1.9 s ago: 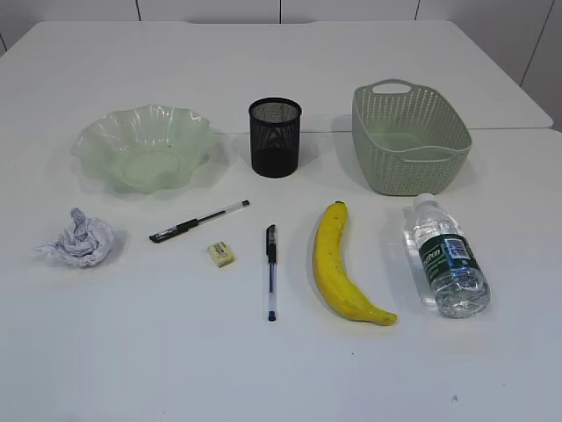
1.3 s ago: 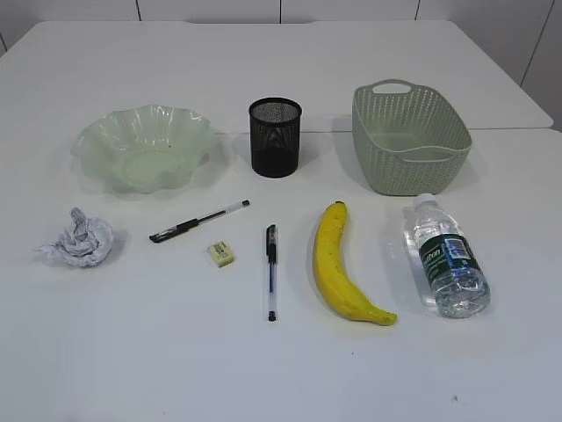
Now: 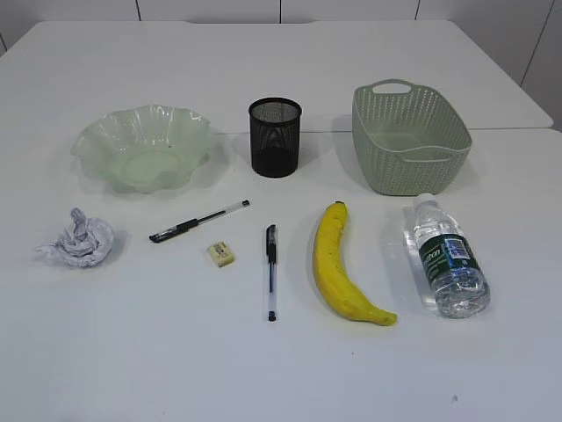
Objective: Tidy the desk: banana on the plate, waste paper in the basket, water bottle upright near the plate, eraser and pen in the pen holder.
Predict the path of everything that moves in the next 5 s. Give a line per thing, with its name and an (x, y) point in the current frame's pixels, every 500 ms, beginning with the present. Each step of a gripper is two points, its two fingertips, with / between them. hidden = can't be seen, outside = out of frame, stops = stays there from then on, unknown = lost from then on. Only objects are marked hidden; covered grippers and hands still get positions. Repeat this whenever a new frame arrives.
robot's right gripper: outside outside outside outside outside outside (556, 134)/outside (430, 170)/(481, 167) (329, 167)/(375, 158) (313, 175)/(356, 169) (309, 220)/(350, 218)

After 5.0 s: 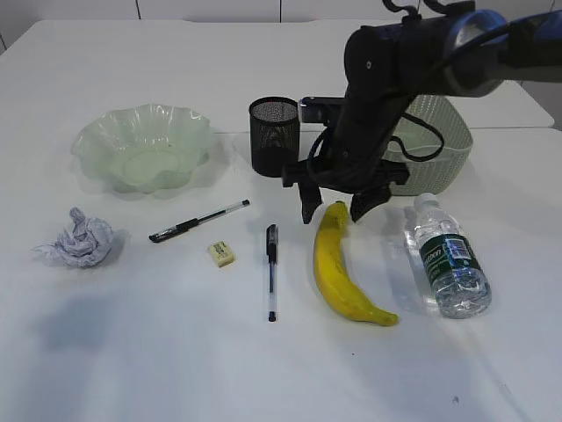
yellow banana: (339, 273) (339, 273) (339, 273) (348, 271) (350, 270) (358, 263) (367, 256) (375, 249) (330, 232) (302, 207) (296, 190)
robot's left gripper: outside outside outside outside outside outside outside outside outside outside/(7, 212) (18, 188)/(52, 200)
robot's right gripper: (309, 220)/(350, 217) (325, 212)/(364, 213) (314, 222)/(354, 227) (322, 228)/(346, 231) (322, 227)/(338, 229) (319, 197)/(336, 198) (323, 201)/(341, 201) (338, 187)/(358, 190) (278, 164)/(297, 172) (274, 148)/(292, 156) (267, 131)/(286, 139)

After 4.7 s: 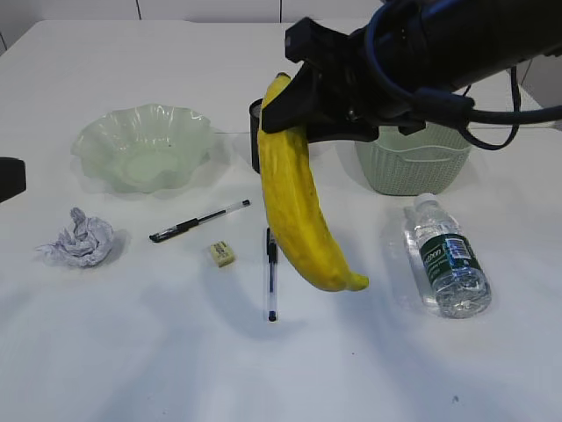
yellow banana: (297, 192) (296, 189) (295, 181) (294, 162) (266, 161) (242, 164) (226, 165) (209, 167) (199, 155) (188, 143) (165, 127)
robot's left gripper: outside/(17, 181) (28, 160)/(63, 170) (53, 103)/(86, 103) (201, 176)/(220, 186) (221, 211)/(244, 218) (222, 215)/(244, 215) (222, 207)/(241, 210) (216, 189)/(231, 187) (219, 186)/(227, 184) (217, 185)/(225, 182) (185, 152)/(194, 147)
robot's right gripper: (269, 127)/(287, 136) (267, 131)/(286, 139) (270, 116)/(288, 125) (269, 104)/(288, 112) (225, 104)/(245, 109) (204, 98)/(224, 103) (170, 114)/(192, 115) (166, 117)/(188, 117) (163, 113)/(185, 114) (141, 109)/(197, 113) (149, 120)/(208, 120)

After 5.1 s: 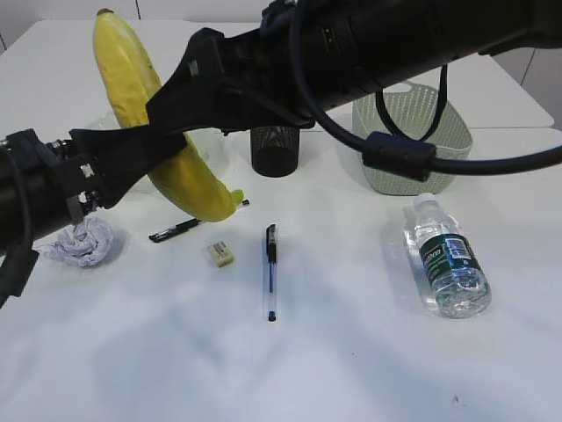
yellow banana: (155, 123) (122, 129) (120, 95) (121, 58) (117, 46) (128, 47) (140, 90) (142, 104) (142, 114) (142, 117) (143, 121)
robot's left gripper: (176, 148)/(185, 143) (139, 152)/(151, 148) (134, 116)/(150, 112) (132, 78)/(148, 68) (135, 52)/(152, 46) (131, 56)/(148, 65) (138, 95)/(150, 111) (138, 107)/(147, 124) (137, 112)/(145, 130) (138, 116)/(145, 135) (135, 114)/(142, 135)
robot's right gripper: (153, 123)/(211, 123) (241, 192)/(295, 181) (341, 197)/(388, 178) (411, 180)/(460, 167) (427, 185)/(476, 169) (429, 185)/(479, 168) (434, 183)/(483, 164) stops

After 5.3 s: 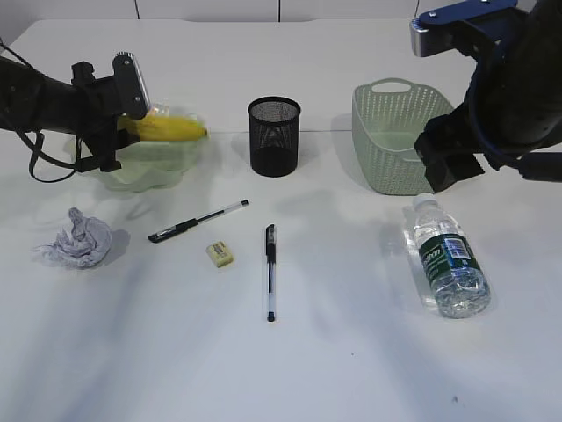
yellow banana: (148, 128) (144, 144) stops
pale green wavy plate: (136, 147) (150, 140) stops
robot's left gripper: (135, 112)/(143, 137) (133, 106)/(142, 133) (110, 50)/(131, 67) (61, 46)/(89, 48) (45, 153)/(74, 156) (18, 148)/(56, 151) outside/(33, 192) (30, 210)/(76, 208) (35, 199)/(81, 196) (57, 210)/(100, 207) (71, 229)/(111, 226)
robot's right gripper: (437, 183)/(486, 163) (438, 183)/(486, 163) (438, 183)/(486, 163) (440, 185)/(488, 165) (441, 187)/(490, 166) (434, 197)/(483, 179) (432, 204)/(482, 188) (431, 205)/(481, 189) (426, 206)/(476, 191) (416, 207)/(467, 195) (416, 207)/(467, 194)

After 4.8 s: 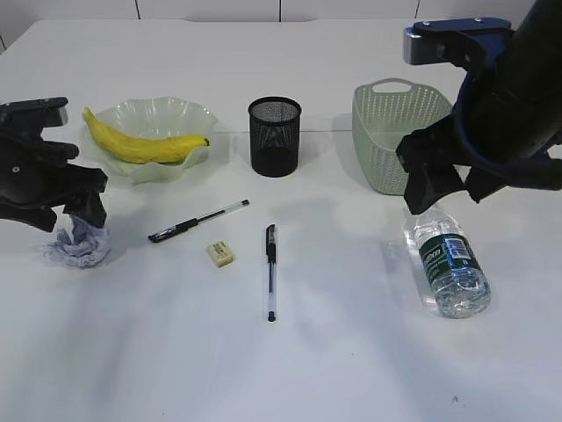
crumpled paper ball: (80, 241) (78, 240) (75, 239) (74, 237) (70, 217) (65, 207) (98, 187) (159, 188) (197, 181) (198, 151) (220, 144)
robot's left gripper: (67, 223)/(108, 219) (76, 221)/(113, 218) (85, 233)/(110, 231) (94, 236)/(99, 236) (88, 213)/(90, 213) (77, 202)/(79, 201) (105, 187)/(106, 186) (174, 184)/(176, 184) (207, 186)/(209, 186) (189, 154)/(191, 155) (216, 142)/(217, 142)
robot's right gripper: (416, 207)/(467, 194) (416, 207)/(467, 194) (416, 207)/(467, 195) (417, 208)/(468, 196) (428, 224)/(480, 211) (402, 235)/(454, 224) (360, 261)/(410, 241) (397, 294)/(442, 264) (334, 228)/(384, 216) (314, 163)/(361, 182) (239, 99)/(272, 151)

